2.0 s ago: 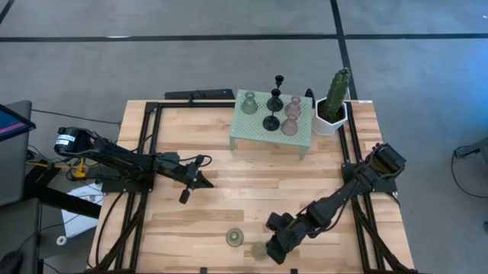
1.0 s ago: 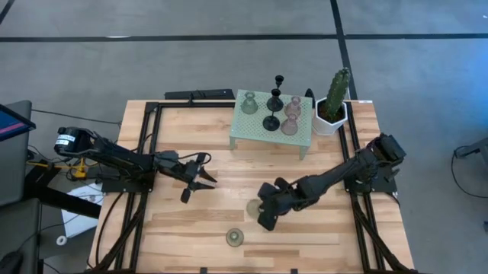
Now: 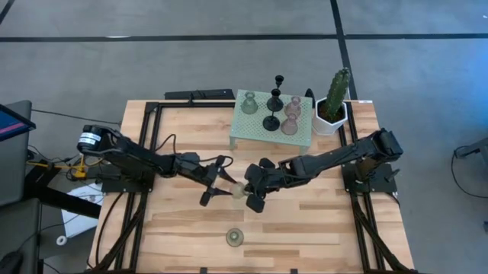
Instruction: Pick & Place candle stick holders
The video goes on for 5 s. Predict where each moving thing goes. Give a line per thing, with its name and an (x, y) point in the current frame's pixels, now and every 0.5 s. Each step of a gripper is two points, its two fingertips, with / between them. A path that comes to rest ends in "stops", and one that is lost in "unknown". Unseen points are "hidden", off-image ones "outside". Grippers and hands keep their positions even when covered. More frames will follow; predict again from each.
green glass candle holder: (240, 190) (240, 190) (239, 190) (239, 190) (239, 190) (237, 187) (237, 187) (237, 185) (238, 184) (238, 176) (237, 163)
robot's left gripper: (237, 184)/(233, 195) (244, 183)/(239, 197) (245, 183)/(241, 196) (245, 184)/(241, 196) (248, 184)/(244, 195) (249, 184)/(245, 195) (249, 184)/(246, 194) (249, 185)/(246, 193) (250, 184)/(248, 191) (247, 181)/(245, 188) (246, 162)/(245, 170)
robot's right gripper: (246, 188)/(246, 187) (245, 189)/(246, 188) (245, 189)/(245, 188) (245, 189)/(245, 188) (245, 189)/(245, 188) (243, 188)/(243, 187) (243, 188)/(243, 187) (243, 189)/(243, 188) (249, 186)/(250, 184) (271, 184)/(271, 184) (284, 188)/(284, 188)

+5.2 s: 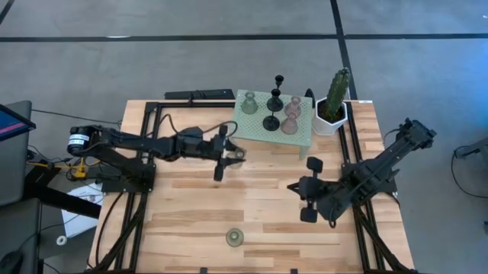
green glass candle holder: (237, 158) (240, 140) (243, 122) stops
robot's left gripper: (246, 151)/(245, 159) (247, 126)/(248, 133) (249, 113)/(251, 119) (249, 112)/(251, 118) (249, 111)/(252, 119) (248, 111)/(252, 121) (246, 112)/(250, 126) (231, 114)/(235, 128) (217, 157)/(215, 165) (213, 185)/(213, 185) (215, 186)/(215, 187)

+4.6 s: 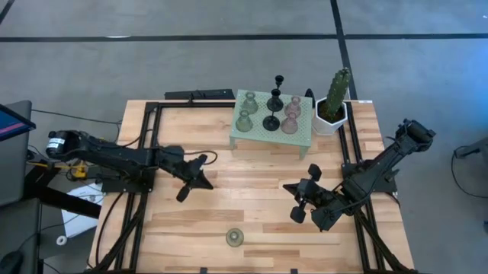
robot's left gripper: (213, 188)/(213, 188) (216, 185)/(216, 185) (217, 189)/(217, 189) (220, 192)/(220, 192) (222, 185)/(222, 185) (221, 191)/(221, 191) (220, 205)/(220, 205) (218, 212)/(218, 212) (222, 210)/(217, 216) (234, 216)/(225, 228) (238, 222)/(226, 237)
robot's right gripper: (284, 186)/(284, 186) (284, 193)/(284, 193) (278, 171)/(278, 171) (270, 171)/(270, 171) (273, 175)/(273, 175) stops

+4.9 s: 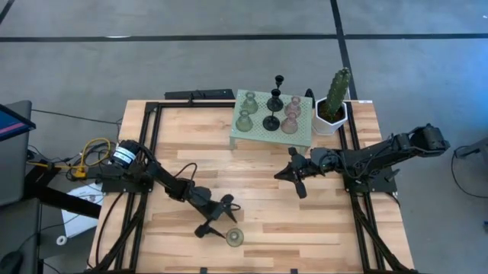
green glass candle holder: (235, 237) (235, 237) (235, 237) (235, 237) (237, 236) (240, 230) (239, 223) (242, 190) (248, 158) (256, 141) (257, 133)
robot's left gripper: (237, 224)/(225, 238) (239, 227)/(226, 244) (243, 224)/(230, 242) (247, 227)/(235, 244) (245, 230)/(237, 242) (246, 227)/(243, 233) (247, 221)/(245, 227) (248, 190)/(247, 197) (251, 148)/(252, 155) (261, 135)/(263, 141) (260, 126)/(262, 132)

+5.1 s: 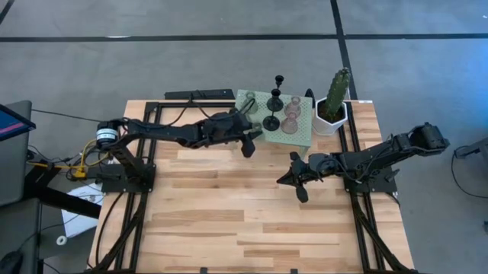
robot's left gripper: (258, 125)/(261, 131) (255, 118)/(258, 124) (257, 121)/(260, 128) (260, 118)/(263, 126) (261, 119)/(265, 127) (262, 120)/(266, 130) (262, 117)/(266, 129) (263, 115)/(267, 127) (264, 113)/(268, 125) (264, 114)/(267, 127) (264, 141)/(264, 145)
robot's right gripper: (277, 182)/(277, 182) (277, 182)/(277, 182) (276, 181)/(276, 181) (276, 181)/(276, 181) (277, 181)/(277, 181) (277, 181)/(277, 181) (277, 181)/(277, 181) (277, 181)/(277, 181) (277, 181)/(277, 181) (277, 181)/(277, 181) (273, 160)/(273, 160)

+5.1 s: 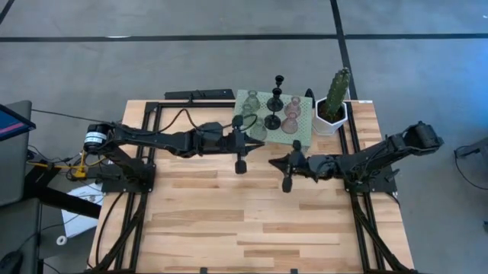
robot's left gripper: (263, 143)/(264, 144) (254, 144)/(254, 144) (241, 143)/(241, 143) (240, 143)/(240, 143) (240, 143)/(240, 143) (228, 147)/(228, 147) (205, 154)/(205, 154) stops
robot's right gripper: (270, 161)/(270, 161) (254, 153)/(254, 153) (254, 140)/(254, 140) (256, 132)/(256, 132) (256, 137)/(256, 137) (277, 150)/(277, 150) (295, 163)/(295, 163) (314, 152)/(314, 152) (325, 149)/(325, 149) (322, 153)/(322, 153) (309, 169)/(309, 169)

